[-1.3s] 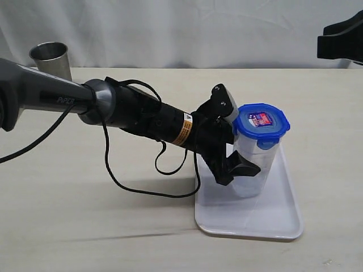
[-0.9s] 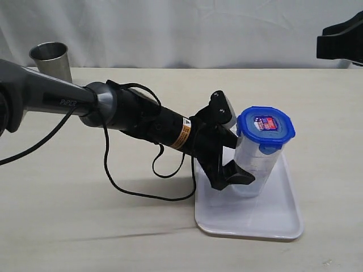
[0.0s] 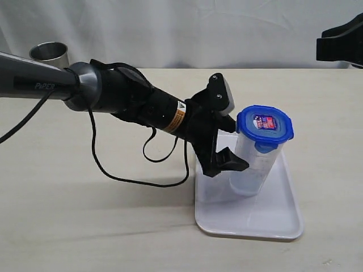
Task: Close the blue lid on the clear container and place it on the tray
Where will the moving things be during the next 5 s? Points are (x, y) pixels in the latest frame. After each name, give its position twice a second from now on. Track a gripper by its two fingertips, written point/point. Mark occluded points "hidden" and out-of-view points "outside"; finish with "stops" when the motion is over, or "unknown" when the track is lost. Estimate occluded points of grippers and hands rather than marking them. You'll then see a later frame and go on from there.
robot's left gripper: (237, 127)/(247, 165) (179, 93)/(180, 95) (87, 10)/(89, 10) outside outside outside outside outside outside outside outside
robot's right gripper: (322, 41)/(325, 41) (322, 42)/(325, 42) outside outside outside outside outside stops

